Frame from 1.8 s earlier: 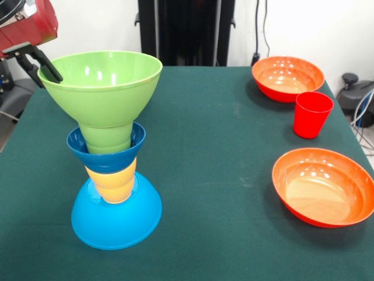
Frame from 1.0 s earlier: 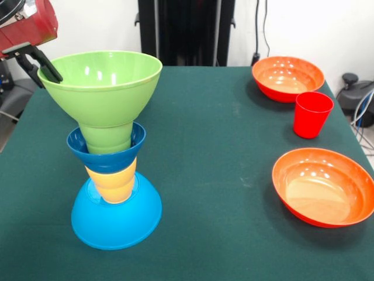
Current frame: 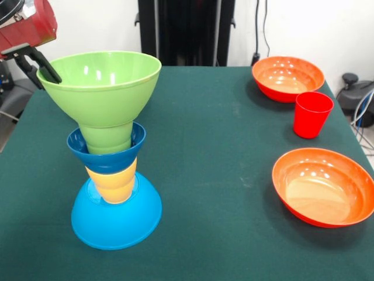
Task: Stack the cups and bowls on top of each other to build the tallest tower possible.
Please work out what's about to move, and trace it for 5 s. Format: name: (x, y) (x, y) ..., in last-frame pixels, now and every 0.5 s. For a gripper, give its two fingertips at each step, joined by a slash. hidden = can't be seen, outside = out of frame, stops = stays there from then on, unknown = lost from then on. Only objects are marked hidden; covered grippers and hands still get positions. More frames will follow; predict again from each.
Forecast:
large green bowl: (100, 87) (96, 88) (94, 89) (95, 89) (98, 91) (99, 91) (100, 91) (100, 91) (96, 86) (82, 83) (82, 83)
gripper: (54, 85)/(54, 85) (46, 91)/(46, 91) (44, 93)/(44, 93) (45, 93)/(45, 93) (49, 92)/(49, 92) (50, 92)/(50, 92) (51, 92)/(51, 92) (51, 92)/(51, 92) (62, 89)/(40, 96) (66, 88)/(37, 97) (66, 88)/(37, 97)

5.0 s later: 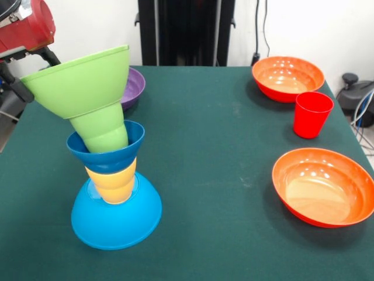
large green bowl: (82, 83) (98, 82) (100, 91) (101, 91) (101, 91) (99, 90) (100, 78) (111, 48) (144, 12) (212, 20) (255, 35)
gripper: (66, 88)/(37, 97) (62, 89)/(41, 96) (53, 92)/(53, 92) (53, 93)/(53, 93) (54, 93)/(54, 93) (50, 89)/(50, 89) (49, 77)/(49, 77) (52, 43)/(52, 43) (80, 2)/(80, 2) (147, 11)/(147, 11) (202, 28)/(202, 28)

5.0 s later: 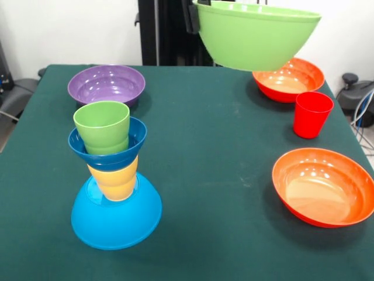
large green bowl: (255, 35) (224, 49) (199, 68) (189, 99) (169, 140) (161, 153) stops
gripper: (202, 28)/(202, 28) (183, 38)/(183, 38) (152, 60)/(152, 60) (146, 94)/(146, 94) (155, 103)/(130, 108) (153, 103)/(127, 107) (152, 101)/(127, 105) (165, 51)/(139, 56) (178, 10)/(149, 18) (202, 20)/(172, 29) (251, 57)/(220, 66)

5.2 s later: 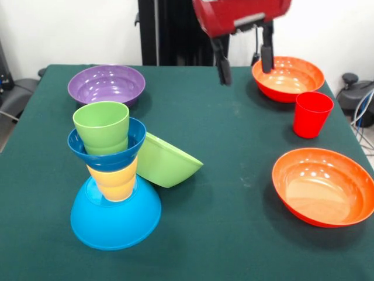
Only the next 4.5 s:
gripper: (266, 73)/(236, 82) (280, 102)/(250, 111) (277, 118)/(249, 125) (291, 105)/(265, 111) (308, 102)/(284, 103) (301, 104)/(278, 100) (275, 117)/(253, 112) (277, 122)/(256, 117) (304, 118)/(282, 114) (308, 103)/(286, 99)

